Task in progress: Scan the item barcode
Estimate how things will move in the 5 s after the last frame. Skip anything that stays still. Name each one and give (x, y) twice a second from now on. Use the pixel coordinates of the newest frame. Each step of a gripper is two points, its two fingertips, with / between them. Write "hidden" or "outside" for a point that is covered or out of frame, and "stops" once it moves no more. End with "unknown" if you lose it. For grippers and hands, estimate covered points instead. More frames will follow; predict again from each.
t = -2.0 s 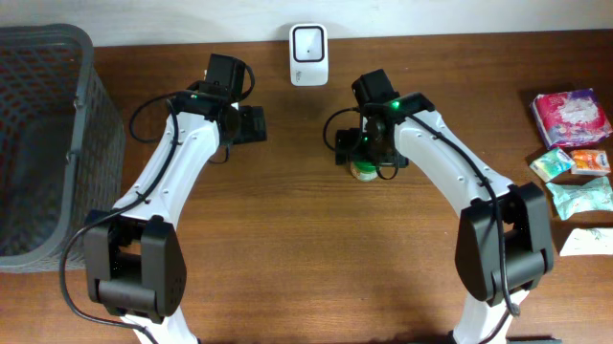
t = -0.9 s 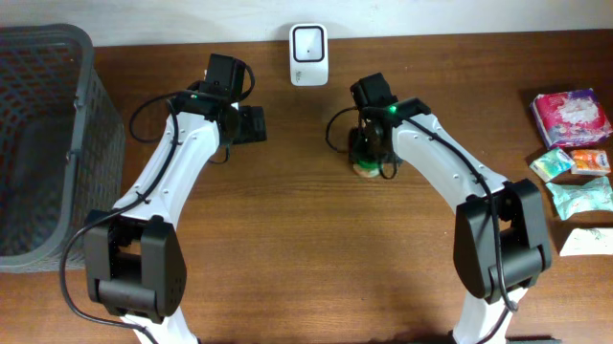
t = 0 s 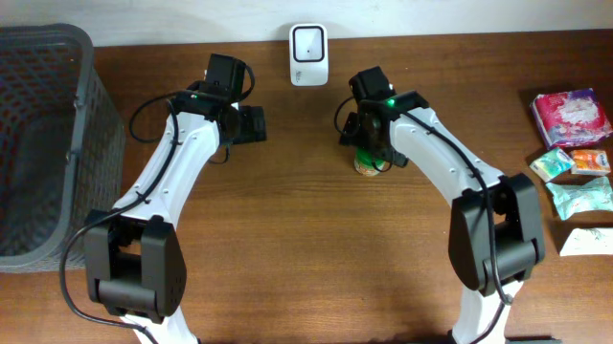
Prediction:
small jar with green lid: (370, 158) (370, 152) (368, 159) (368, 159) (370, 153) (372, 151) (370, 139) (369, 107) (338, 51) (321, 48) hidden
robot's right gripper: (353, 140)/(393, 155) (355, 145)/(377, 135) (348, 164)/(376, 136) (351, 147)/(392, 143) (356, 149)/(382, 147) (357, 154)/(381, 135) (354, 162)/(385, 143) (352, 121)/(372, 110) (320, 14)/(342, 0) (301, 33)/(322, 20) (355, 45)/(378, 39)

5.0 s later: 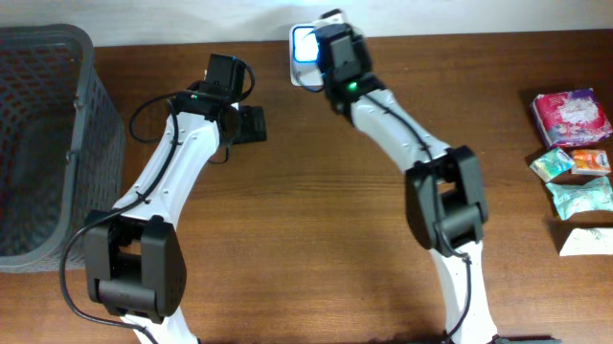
robot's right gripper: (343, 48)/(366, 40) (544, 79)/(570, 87) (517, 99)/(546, 118) (542, 81)/(585, 109) (445, 169)/(497, 184) (435, 191)/(487, 205) (415, 205)/(462, 196) (424, 211)/(473, 204) (433, 208)/(483, 205) stops

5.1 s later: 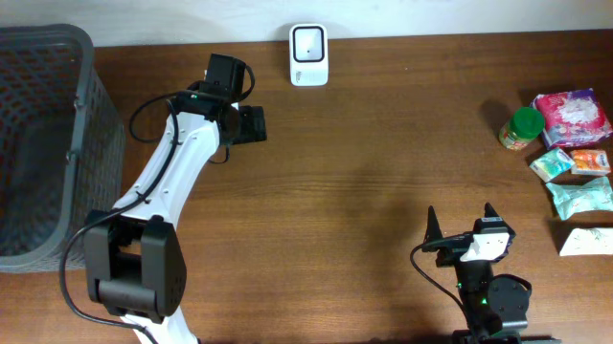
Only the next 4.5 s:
robot's left gripper: (210, 135)/(255, 128) (205, 154)/(250, 147) (171, 207)/(221, 208) (150, 219)/(202, 215) (154, 219)/(206, 217) stops

